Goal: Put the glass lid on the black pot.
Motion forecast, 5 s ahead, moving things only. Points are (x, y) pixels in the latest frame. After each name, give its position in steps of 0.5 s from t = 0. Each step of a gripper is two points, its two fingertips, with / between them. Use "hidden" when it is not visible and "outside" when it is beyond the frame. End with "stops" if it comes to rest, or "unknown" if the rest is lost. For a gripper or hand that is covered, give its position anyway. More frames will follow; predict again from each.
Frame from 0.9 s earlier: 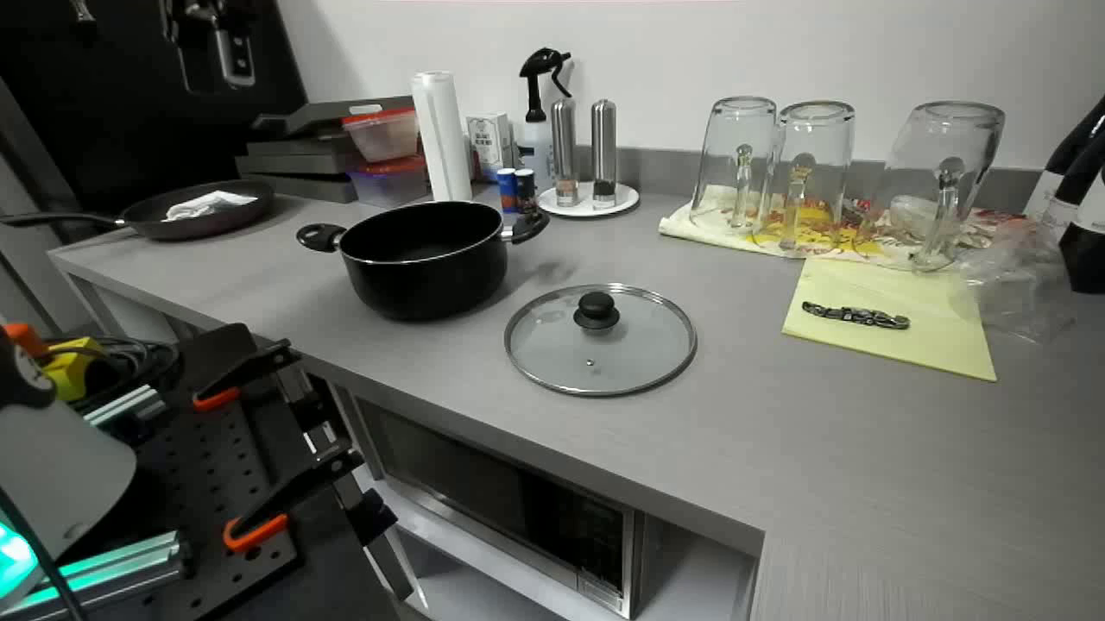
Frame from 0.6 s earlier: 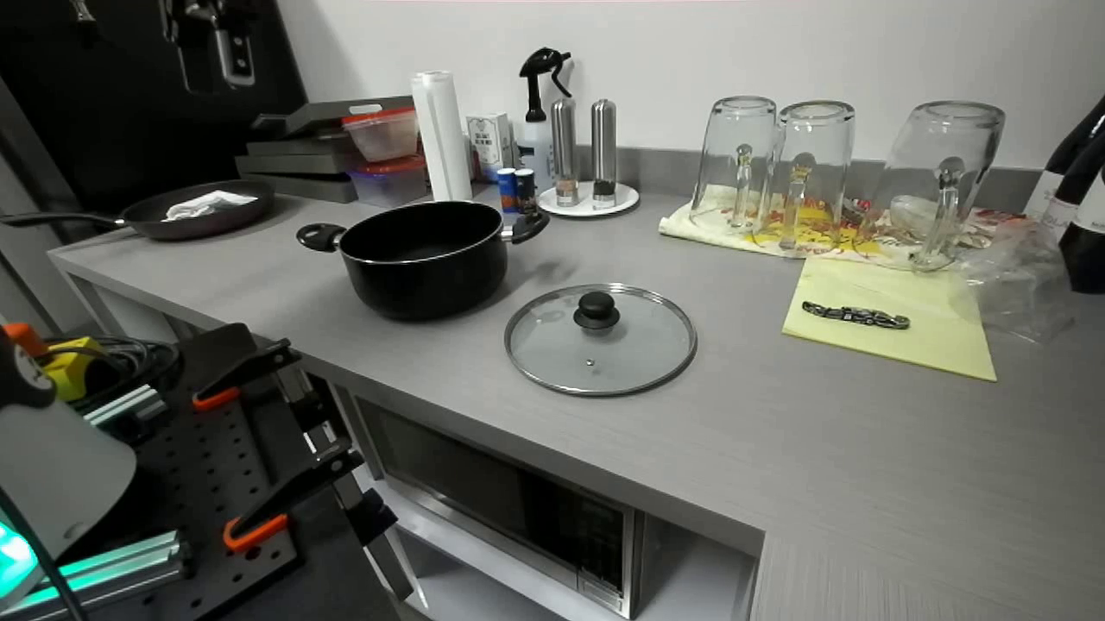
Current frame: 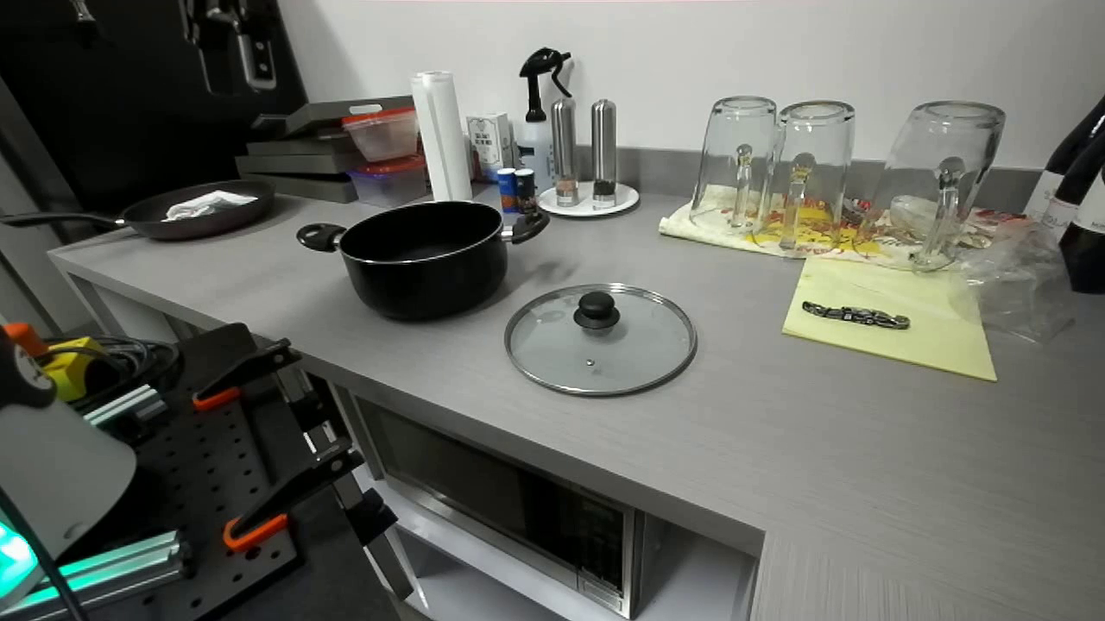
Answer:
glass lid with black knob: (601, 338) (601, 338) (601, 338) (601, 338) (601, 338) (601, 338) (599, 337) (595, 336) (596, 324) (605, 298) (602, 253)
gripper: (265, 89)/(229, 97) (373, 128)/(336, 125) (471, 188)/(435, 174) (551, 250)/(515, 229) (600, 284)/(563, 260) (621, 304)/(585, 278) (625, 316)/(590, 289) (619, 318)/(590, 293) (595, 314)/(578, 299) (597, 298)/(581, 282) (626, 226)/(604, 212)

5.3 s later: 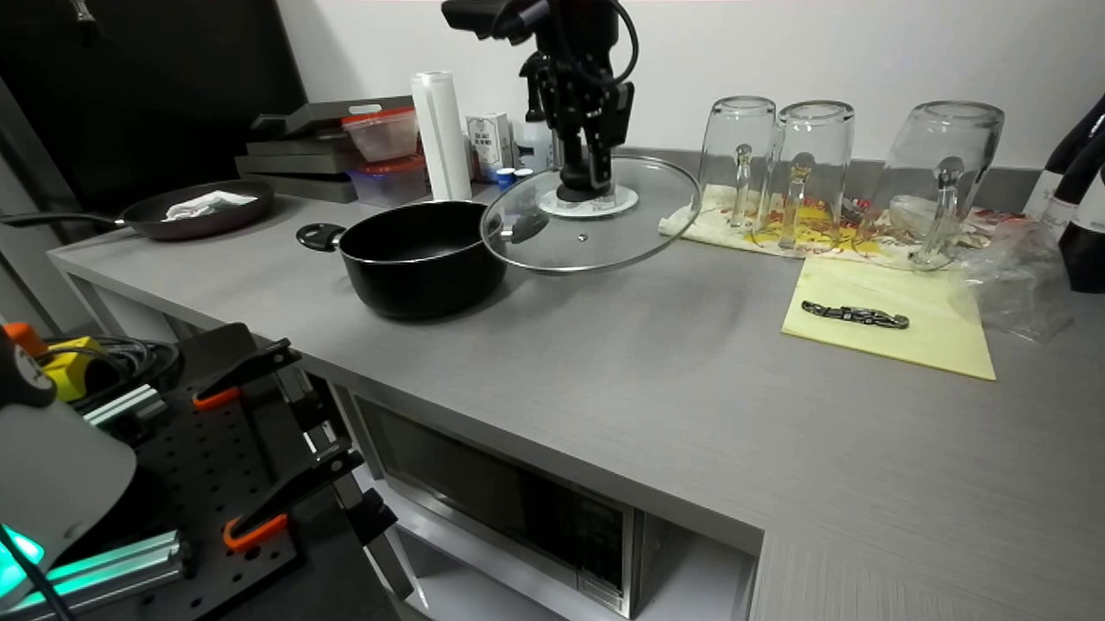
glass lid with black knob: (591, 214) (506, 172) (456, 177) (436, 191) (426, 206) (422, 217) (421, 224) stops
gripper: (600, 185)/(576, 174) (518, 141)/(493, 135) (468, 143)/(442, 140) (447, 167)/(420, 165) (440, 182)/(413, 181) (438, 191)/(411, 190) (438, 197)/(411, 196) (438, 199)/(411, 198) (438, 199)/(411, 198) (430, 206)/(403, 205) (430, 206)/(397, 205)

